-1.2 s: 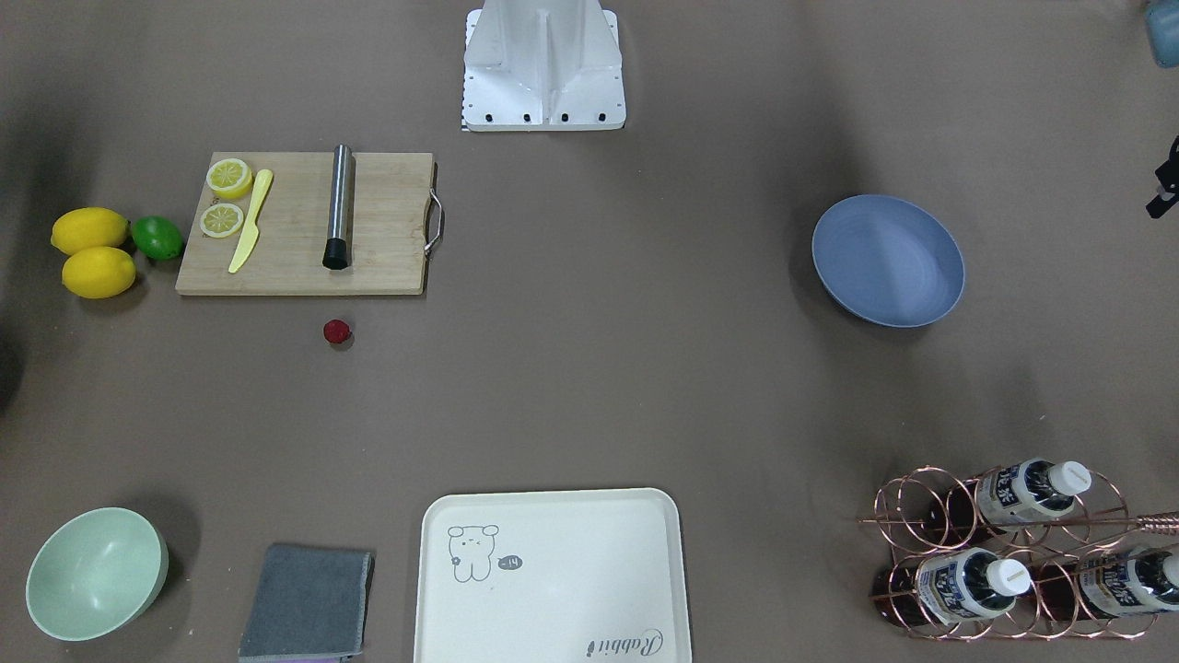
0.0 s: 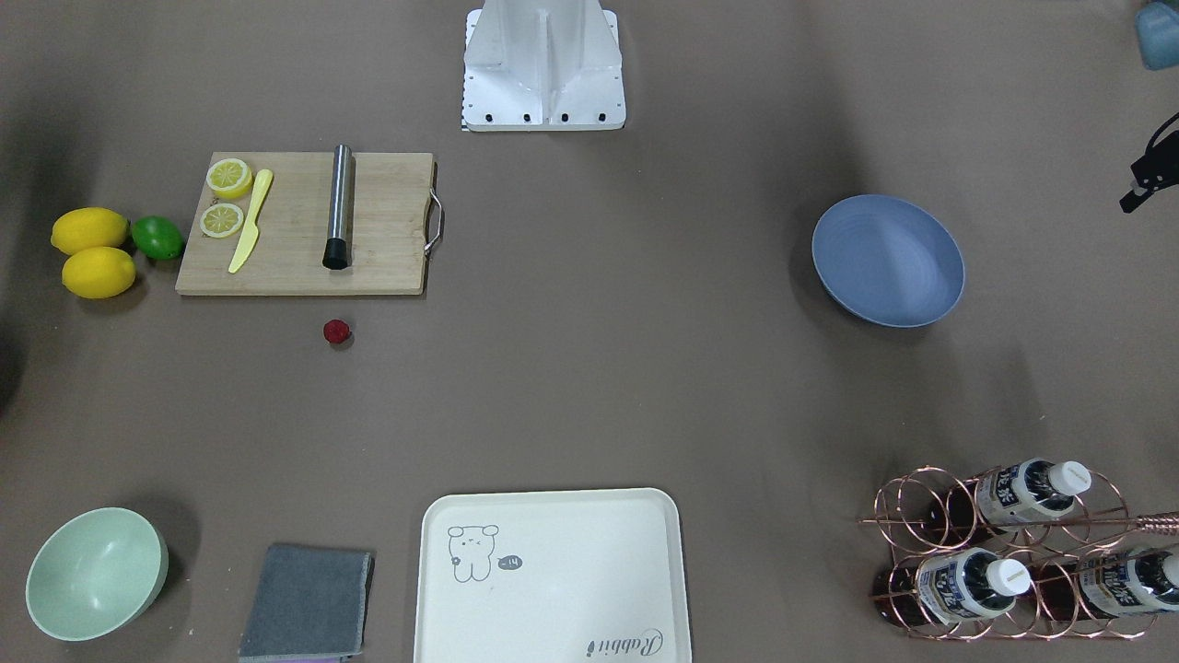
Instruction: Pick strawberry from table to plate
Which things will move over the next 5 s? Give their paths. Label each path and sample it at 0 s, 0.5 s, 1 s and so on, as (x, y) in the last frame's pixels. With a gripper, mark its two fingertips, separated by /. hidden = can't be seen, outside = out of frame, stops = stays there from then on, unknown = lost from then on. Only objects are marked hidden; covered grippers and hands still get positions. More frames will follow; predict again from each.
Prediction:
blue plate: (888, 261) (888, 261) (888, 261) (888, 261) (888, 261) (888, 261) (887, 267) (878, 280) (828, 274) (715, 268) (601, 261)
robot's left gripper: outside/(1126, 210) (1177, 226)/(1117, 215) (1153, 227)/(1092, 216) (1137, 226)/(1078, 216) (1043, 252)/(988, 246) (991, 289)/(945, 284) (963, 286)/(935, 284) (948, 282)/(944, 281) (898, 265)/(896, 265) (736, 252)/(734, 253) (624, 239)/(621, 239)
robot's right gripper: outside outside outside outside outside outside outside outside outside (145, 328)/(70, 344) (291, 321)/(223, 333)

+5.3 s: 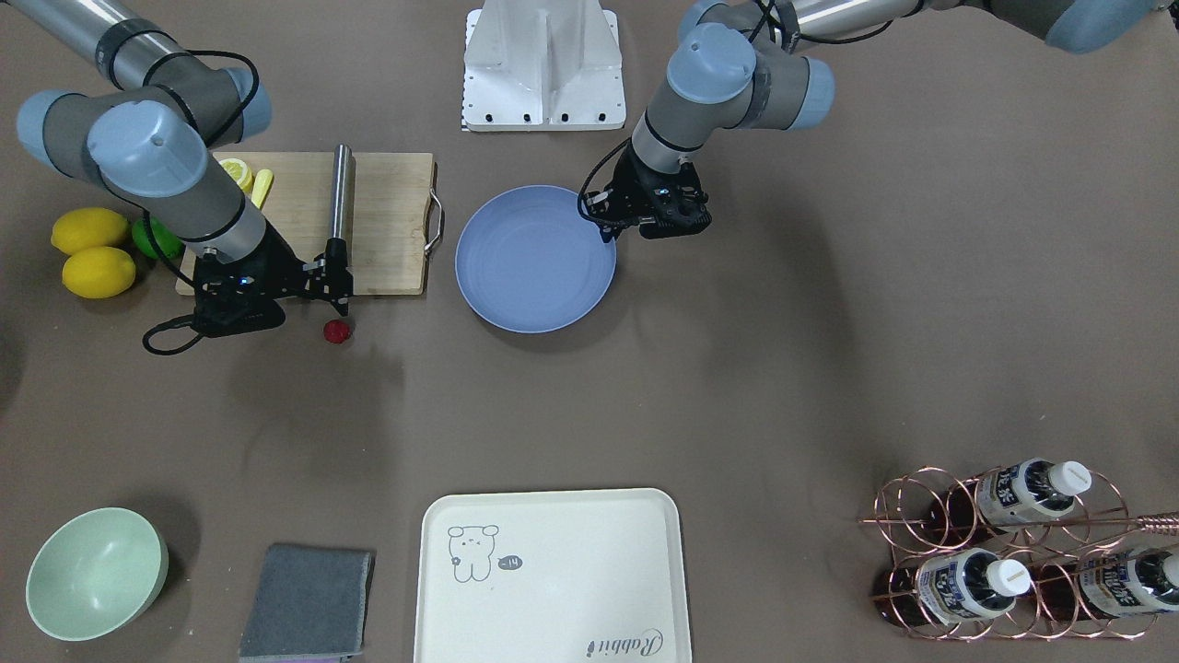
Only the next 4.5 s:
red strawberry: (337, 331) (337, 331) (340, 330) (367, 318) (436, 279) (511, 236) (516, 237) stops
robot's left gripper: (608, 238)/(605, 238) (618, 234)/(589, 238) (633, 228)/(581, 235) (633, 225)/(580, 231) (698, 246)/(648, 252) (790, 276)/(737, 279) (796, 277)/(741, 280) (797, 276)/(742, 279) (915, 283)/(854, 283) (1086, 259)/(1020, 249)
robot's right gripper: (343, 314)/(277, 324) (362, 317)/(301, 326) (352, 323)/(325, 327) (351, 324)/(332, 327) (455, 263)/(436, 266) (527, 230)/(512, 232) (537, 234)/(520, 236) (550, 227)/(490, 235) (362, 259)/(290, 270) (84, 291)/outside

